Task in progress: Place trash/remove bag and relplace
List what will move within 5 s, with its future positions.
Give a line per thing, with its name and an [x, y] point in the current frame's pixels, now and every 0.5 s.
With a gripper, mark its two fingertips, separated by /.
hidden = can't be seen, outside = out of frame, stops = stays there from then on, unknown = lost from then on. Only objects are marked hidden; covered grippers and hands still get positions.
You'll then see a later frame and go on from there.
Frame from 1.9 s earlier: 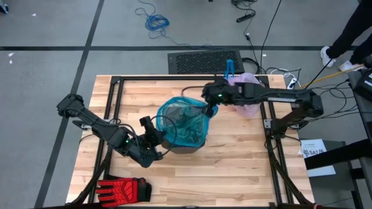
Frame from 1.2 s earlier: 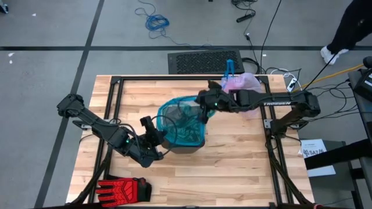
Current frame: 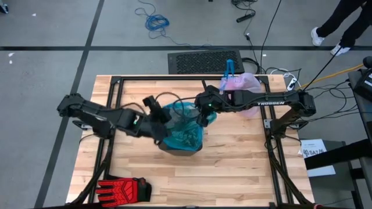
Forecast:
blue trash bag: [183, 125] [178, 125] [178, 127] [178, 128] [178, 131] [177, 132] [177, 132] [182, 129] [195, 118] [199, 114] [201, 116]
dark gray trash bin: [181, 129] [176, 129] [176, 130] [176, 132] [172, 137] [172, 138] [173, 138] [178, 135] [191, 124] [195, 119] [197, 118]
robot's left gripper: [170, 109]/[170, 109] [163, 109]/[163, 109] [162, 108]/[162, 108] [162, 106]/[162, 106] [161, 110]/[161, 110] [155, 108]/[155, 108] [146, 153]/[146, 153] [162, 154]/[162, 154] [176, 140]/[176, 140] [179, 134]/[179, 134] [182, 136]/[182, 136]
robot's right gripper: [196, 106]/[196, 106] [198, 108]/[198, 108] [200, 110]/[200, 110] [199, 116]/[199, 116] [201, 118]/[201, 118] [204, 114]/[204, 114] [209, 115]/[209, 115] [209, 119]/[209, 119] [206, 136]/[206, 132] [201, 140]/[201, 132] [196, 138]/[196, 138]

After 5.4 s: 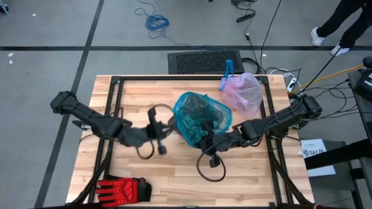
robot's left gripper: [177, 127]/[177, 127] [185, 117]/[185, 117] [188, 118]/[188, 118] [187, 118]/[187, 118] [183, 120]/[183, 120] [182, 116]/[180, 122] [184, 111]/[182, 114] [173, 111]/[173, 111] [165, 115]/[165, 116] [167, 123]/[167, 123] [169, 125]/[169, 127]
robot's right gripper: [194, 145]/[194, 145] [193, 145]/[193, 145] [192, 150]/[192, 150] [192, 154]/[192, 154] [193, 154]/[193, 154] [194, 154]/[194, 154] [194, 154]/[194, 154] [195, 154]/[195, 154] [194, 152]/[194, 152] [196, 153]/[196, 153] [198, 150]/[198, 150]

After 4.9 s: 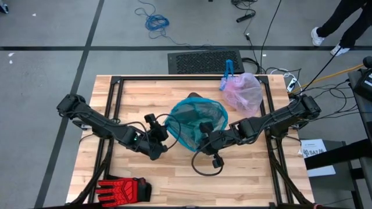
robot's left gripper: [169, 125]/[169, 126] [169, 123]/[172, 129] [168, 127]/[170, 134] [166, 133]/[167, 140] [168, 139]/[169, 147] [183, 144]/[183, 146] [185, 144]/[185, 145] [185, 140]/[185, 140] [184, 140]/[184, 140] [181, 137]/[181, 137] [181, 137]/[181, 137]
robot's right gripper: [197, 150]/[197, 150] [200, 154]/[199, 150] [202, 161]/[199, 151] [202, 161]/[198, 151] [200, 162]/[197, 151] [201, 150]/[200, 146] [201, 149]/[201, 149] [218, 134]/[218, 134] [221, 126]/[221, 126] [217, 136]/[217, 136] [218, 123]/[218, 123]

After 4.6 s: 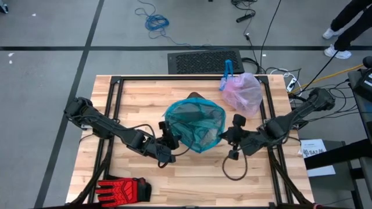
blue trash bag: [195, 124] [195, 123] [195, 122] [195, 122] [193, 127] [191, 133] [192, 131] [192, 129] [193, 129] [192, 132] [191, 133]
dark gray trash bin: [196, 119] [196, 119] [196, 119] [195, 120] [193, 124] [190, 130] stops
robot's left gripper: [181, 137]/[181, 137] [181, 137]/[181, 137] [181, 136]/[181, 136] [180, 138]/[180, 138] [177, 138]/[177, 138] [171, 137]/[171, 137] stops
robot's right gripper: [219, 136]/[219, 136] [215, 113]/[215, 113] [200, 99]/[200, 99] [198, 95]/[198, 95] [200, 107]/[200, 107] [203, 115]/[203, 115] [208, 100]/[208, 100] [198, 105]/[198, 105] [201, 99]/[201, 99] [200, 109]/[200, 109] [206, 118]/[206, 118]

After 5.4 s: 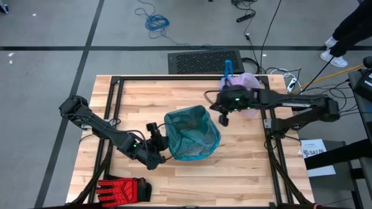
robot's left gripper: [170, 137]/[170, 137] [170, 137]/[170, 137] [170, 136]/[170, 136] [170, 136]/[170, 136] [170, 135]/[170, 135] [163, 142]/[163, 142] [172, 152]/[172, 152] [176, 149]/[176, 149] [177, 145]/[177, 145] [174, 149]/[174, 149] [159, 122]/[159, 122]
robot's right gripper: [209, 108]/[209, 108] [222, 128]/[222, 128] [212, 140]/[212, 140] [213, 154]/[213, 154] [212, 153]/[212, 153] [210, 152]/[210, 152] [210, 152]/[210, 152] [210, 151]/[210, 151] [214, 163]/[214, 163] [206, 151]/[206, 151] [207, 151]/[207, 151]

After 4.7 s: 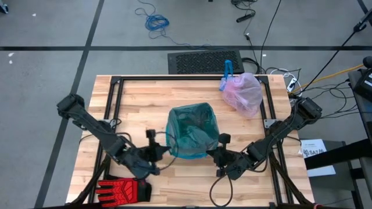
robot's left gripper: [171, 148]/[171, 148] [160, 117]/[160, 117] [173, 124]/[173, 124] [171, 128]/[171, 128] [170, 115]/[170, 115] [179, 121]/[179, 121] [179, 122]/[179, 122] [173, 131]/[173, 131] [170, 152]/[170, 152] [176, 152]/[176, 152] [176, 152]/[176, 152]
robot's right gripper: [207, 151]/[207, 151] [207, 152]/[207, 152] [206, 153]/[206, 153] [207, 153]/[207, 153] [207, 154]/[207, 154] [207, 156]/[207, 156] [209, 162]/[209, 162] [212, 162]/[212, 162] [211, 159]/[211, 159] [211, 159]/[211, 159] [197, 141]/[197, 141]

